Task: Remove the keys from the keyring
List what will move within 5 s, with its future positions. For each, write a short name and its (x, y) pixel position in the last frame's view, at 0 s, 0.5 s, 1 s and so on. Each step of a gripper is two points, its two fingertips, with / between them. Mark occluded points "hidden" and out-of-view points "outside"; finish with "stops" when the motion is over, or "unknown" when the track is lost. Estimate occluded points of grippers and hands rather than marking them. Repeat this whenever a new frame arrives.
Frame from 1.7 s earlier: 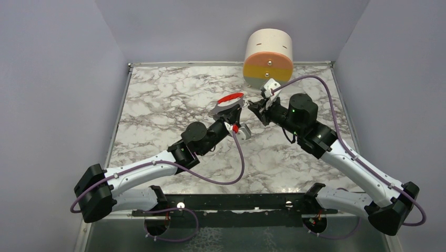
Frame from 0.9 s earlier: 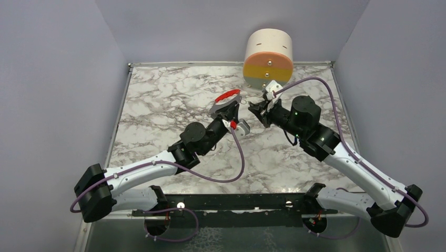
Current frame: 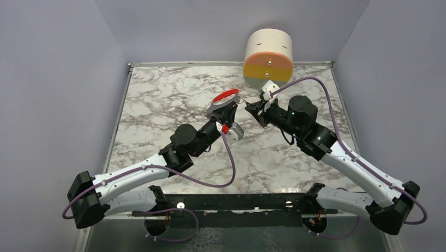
metal keyring holder with red handle: (224, 101) (224, 100) (224, 101) (224, 102) (225, 102) (225, 102) (225, 102) (227, 102) (244, 112) (240, 112) (239, 114)
robot's left gripper: (235, 101)/(237, 103) (235, 102)/(236, 103) (236, 103)/(237, 104) (237, 103)/(238, 105) (238, 103)/(239, 105) (237, 104)/(239, 106) (239, 107)/(240, 108) (236, 101)/(237, 102) (237, 98)/(242, 104) (236, 99)/(247, 112) (237, 98)/(248, 112)

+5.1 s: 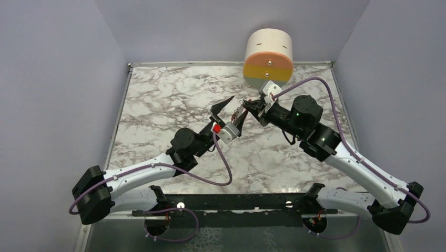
metal keyring holder with red handle: (238, 114) (240, 111) (240, 111) (237, 111) (230, 110) (226, 110) (224, 108) (224, 108) (226, 112) stops
small key with black head: (246, 103) (248, 101) (248, 101) (243, 107) (240, 109) (239, 109) (239, 108) stops
robot's left gripper: (236, 96)/(248, 110) (238, 96)/(249, 107) (239, 95)/(249, 106) (239, 96)/(249, 106) (234, 100)/(236, 101) (230, 99)/(232, 100) (233, 100)/(234, 101) (235, 100)/(236, 103) (235, 108)/(236, 111) stops
robot's right gripper: (244, 104)/(245, 103) (245, 102)/(246, 101) (245, 102)/(246, 101) (237, 112)/(238, 111) (238, 109)/(239, 108) (238, 110)/(239, 109) (238, 109)/(238, 108) (239, 108)/(239, 107) stops

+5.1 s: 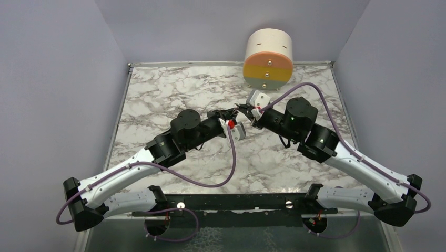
small key with black head: (240, 106) (240, 105) (240, 105) (241, 105) (243, 107) (244, 108) (243, 107) (239, 106) (248, 111) (246, 112) (244, 111)
robot's right gripper: (238, 106)/(239, 105) (238, 107)/(239, 106) (237, 106)/(238, 105) (238, 106)/(239, 104) (240, 109)/(241, 108) (241, 110)/(241, 109) (243, 106)/(244, 105) (237, 104)/(237, 103) (247, 109)/(248, 108) (245, 111)/(246, 110) (243, 110)/(244, 109)

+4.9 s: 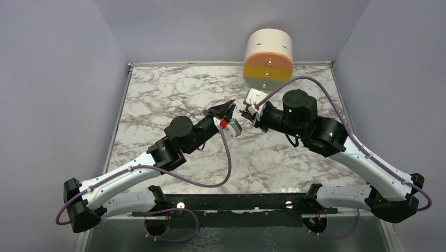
metal keyring holder with red handle: (224, 109) (226, 114) (227, 114) (227, 114) (228, 115) (229, 115) (229, 115) (229, 115) (226, 114) (221, 115) (225, 119)
robot's left gripper: (234, 101)/(235, 103) (237, 108)/(238, 110) (236, 111)/(237, 114) (238, 111)/(239, 113) (238, 111)/(239, 114) (239, 112)/(240, 114) (239, 112)/(239, 114) (238, 111)/(239, 114) (236, 108)/(237, 110) (229, 108)/(230, 110) (235, 116)/(236, 119)

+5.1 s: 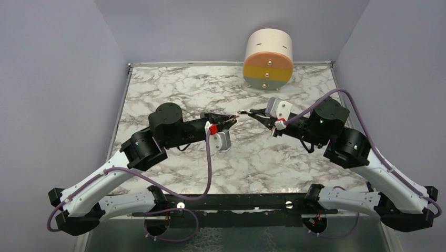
small key with black head: (243, 113) (244, 121) (241, 132) (245, 132) hidden hidden hidden hidden hidden hidden hidden
robot's right gripper: (250, 110)/(251, 109) (254, 110)/(260, 103) (260, 116)/(273, 105) (249, 142)/(256, 128) (244, 135)/(244, 133) (234, 136)/(236, 131) (240, 129)/(242, 124) (238, 129)/(241, 124) (236, 130)/(239, 125) (236, 129)/(239, 124) (238, 124)/(239, 124)

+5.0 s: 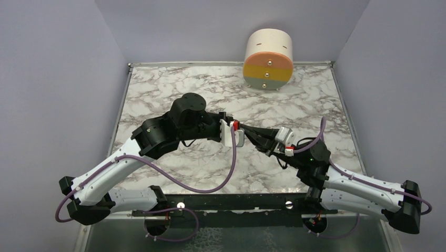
metal keyring holder with red handle: (226, 125) (226, 125) (226, 126) (226, 127) (225, 128) (223, 128) (220, 127) (214, 123) (213, 119) (218, 119) (218, 120)
small key with black head: hidden hidden hidden hidden (239, 127) (237, 127) (234, 127) (227, 121) (225, 118) (231, 120) (231, 120)
robot's left gripper: (237, 122)/(237, 125) (236, 122)/(236, 125) (237, 123)/(237, 126) (236, 127)/(236, 130) (237, 129)/(237, 131) (236, 128)/(236, 131) (231, 126)/(231, 129) (225, 119)/(226, 122) (223, 115)/(224, 118) (229, 116)/(229, 119) (229, 117)/(230, 119)
robot's right gripper: (238, 125)/(239, 124) (241, 121)/(242, 120) (242, 116)/(243, 115) (239, 117)/(240, 116) (237, 118)/(238, 117) (237, 118)/(237, 117) (236, 118)/(237, 117) (241, 114)/(242, 113) (243, 116)/(249, 109) (237, 124)/(242, 115) (228, 130)/(232, 121)

